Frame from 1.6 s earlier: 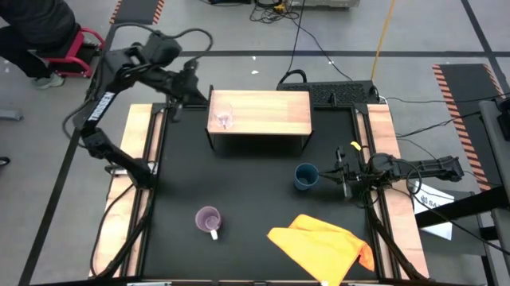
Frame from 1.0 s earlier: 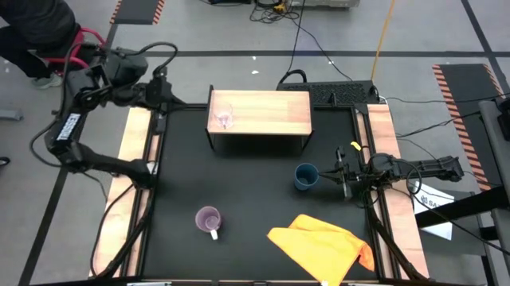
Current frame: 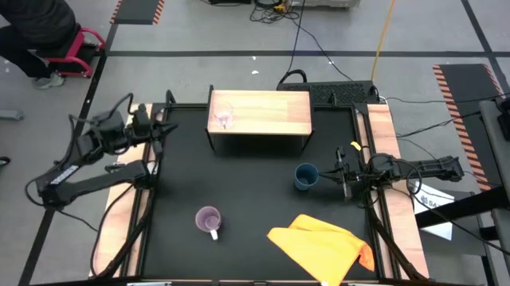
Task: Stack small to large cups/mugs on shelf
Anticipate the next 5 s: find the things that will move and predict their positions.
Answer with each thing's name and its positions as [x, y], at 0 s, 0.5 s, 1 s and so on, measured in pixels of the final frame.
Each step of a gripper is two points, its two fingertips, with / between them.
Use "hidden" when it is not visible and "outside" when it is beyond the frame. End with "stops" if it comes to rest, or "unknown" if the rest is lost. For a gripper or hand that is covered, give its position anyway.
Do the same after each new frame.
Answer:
left gripper: [178, 126]/[177, 123] [174, 130]/[173, 128] [173, 133]/[172, 131] [182, 136]/[181, 133] [193, 148]/[192, 145] [198, 158]/[198, 156] [199, 165]/[200, 162] [195, 178]/[196, 176] [189, 190]/[190, 187] [187, 194]/[190, 190] [186, 198]/[190, 192]

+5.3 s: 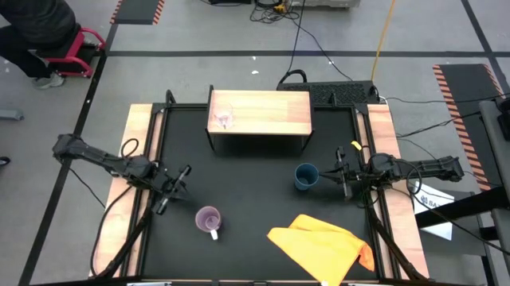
left gripper: [186, 200]/[190, 194] [194, 204]/[198, 199] [202, 208]/[206, 204] [210, 211]/[214, 209] [206, 211]/[210, 208] [204, 213]/[209, 209] [203, 212]/[208, 208] stops

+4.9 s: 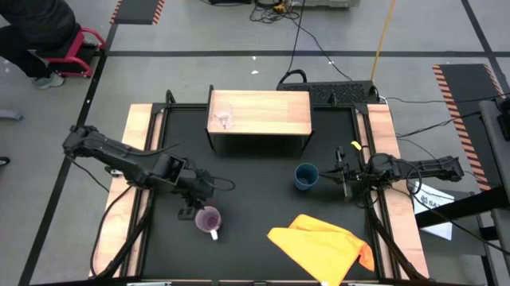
purple mug with white handle: [208, 220] [208, 220] [208, 220] [208, 220] [208, 220] [208, 220] [205, 223] [207, 222] [209, 215] [208, 210] [207, 208]
left gripper: [200, 211]/[206, 208] [200, 213]/[206, 210] [201, 214]/[206, 211] [202, 215]/[209, 212] [201, 217]/[208, 214] [201, 218]/[207, 214] [202, 219]/[204, 216] [202, 216]/[204, 213] [202, 206]/[205, 204] [202, 201]/[204, 199] [201, 200]/[203, 197]

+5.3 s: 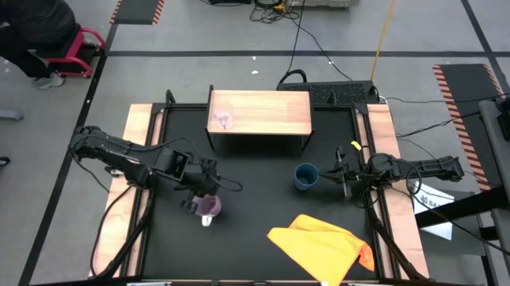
purple mug with white handle: [206, 207] [197, 196] [187, 184] [178, 174] [171, 171] [165, 168] [160, 166] [164, 167] [168, 168] [181, 163] [199, 154]
left gripper: [200, 199]/[202, 196] [194, 186]/[196, 183] [185, 172]/[187, 170] [171, 162]/[173, 160] [164, 159]/[165, 157] [156, 156]/[158, 154] [150, 154]/[152, 152] [154, 155]/[155, 152] [157, 155]/[157, 153] [168, 151]/[168, 149] [184, 144]/[184, 141]

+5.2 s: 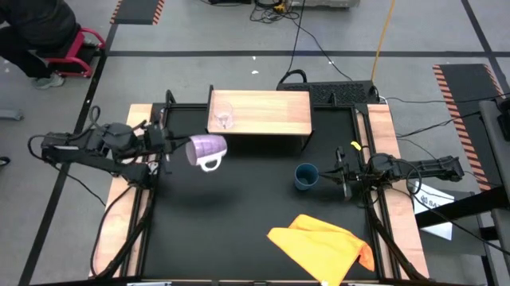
purple mug with white handle: [206, 151] [216, 138] [229, 126] [241, 115] [243, 105] [240, 104] [244, 103] [250, 99] [256, 96] [254, 97] [250, 109]
left gripper: [190, 141]/[190, 138] [202, 127]/[202, 125] [218, 115]/[218, 113] [231, 102]/[231, 100] [237, 94]/[238, 91] [236, 93]/[237, 91] [240, 92]/[241, 89] [246, 88]/[247, 86] [252, 85]/[253, 83] [249, 87]/[251, 85] [247, 98]/[249, 96]

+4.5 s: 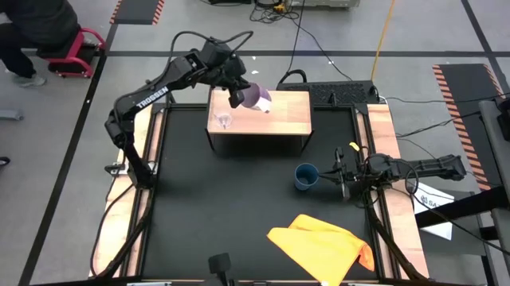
purple mug with white handle: [254, 97] [250, 109] [248, 113] [241, 115] [244, 106] [252, 98] [263, 102] [253, 106] [250, 107] stops
left gripper: [249, 87]/[251, 85] [247, 98]/[249, 96] [246, 102]/[248, 99] [240, 104]/[242, 102] [242, 95]/[244, 93] [249, 88]/[251, 85] [259, 91]/[261, 89] [252, 97]/[254, 95] [248, 98]/[251, 95] stops

